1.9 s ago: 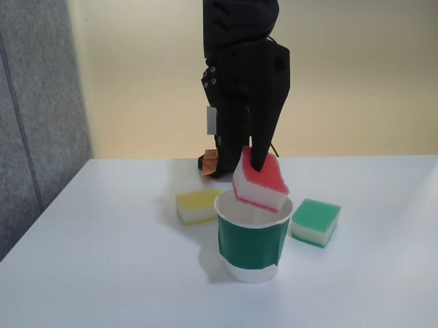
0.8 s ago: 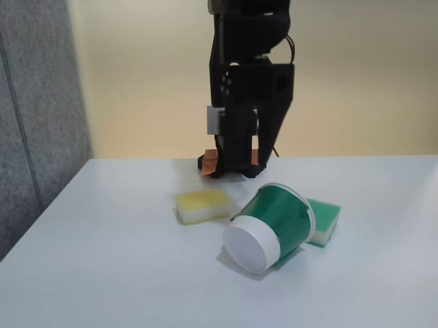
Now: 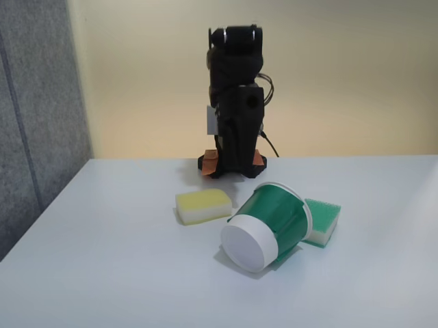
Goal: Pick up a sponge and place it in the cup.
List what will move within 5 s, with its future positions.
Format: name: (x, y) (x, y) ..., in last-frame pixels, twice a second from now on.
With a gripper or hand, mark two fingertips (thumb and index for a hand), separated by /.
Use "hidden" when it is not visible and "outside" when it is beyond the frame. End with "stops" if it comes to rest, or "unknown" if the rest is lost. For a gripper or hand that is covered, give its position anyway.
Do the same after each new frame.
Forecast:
red and white sponge: hidden hidden hidden hidden hidden hidden hidden (248, 221) (263, 149) (305, 203) (295, 223)
green and white paper cup: (267, 226) (269, 227) (269, 227) (268, 227) (268, 227) hidden (250, 233) stops
green and white sponge: (315, 223) (315, 223) (315, 223) (315, 223) (315, 223) hidden (315, 223) (315, 223) (315, 223) (317, 236) (333, 254)
black robot gripper: (243, 173)/(246, 175) (240, 192)/(242, 194) stops
human hand: outside outside outside outside (294, 301)/(241, 284) (267, 229)/(219, 202) (270, 236)/(201, 221) (259, 217)/(240, 220) (277, 133)/(267, 156) (346, 195)/(316, 197) (356, 198)/(322, 198)

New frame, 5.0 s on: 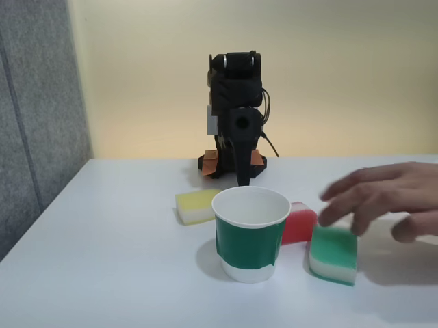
red and white sponge: (295, 223) (297, 212) (299, 200) (305, 201) stops
green and white sponge: (333, 254) (325, 253) (316, 252) stops
black robot gripper: (242, 193)/(244, 195) (242, 193)/(244, 195) (242, 193)/(244, 195) (242, 193)/(244, 195) (242, 193)/(244, 195) (242, 194)/(244, 196) (243, 194)/(245, 196) (247, 189)/(250, 191) (260, 172)/(263, 174) (289, 172)/(292, 173) (312, 174)/(317, 177)
human hand: (356, 198)/(322, 198) (347, 195)/(315, 188) (337, 192)/(308, 177) outside outside outside outside outside outside outside outside

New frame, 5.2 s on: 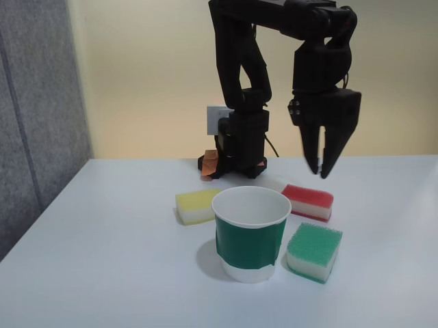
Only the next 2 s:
black robot gripper: (315, 174)/(324, 178) (303, 186)/(327, 196) (283, 176)/(321, 200) (283, 173)/(326, 200) (284, 183)/(328, 214)

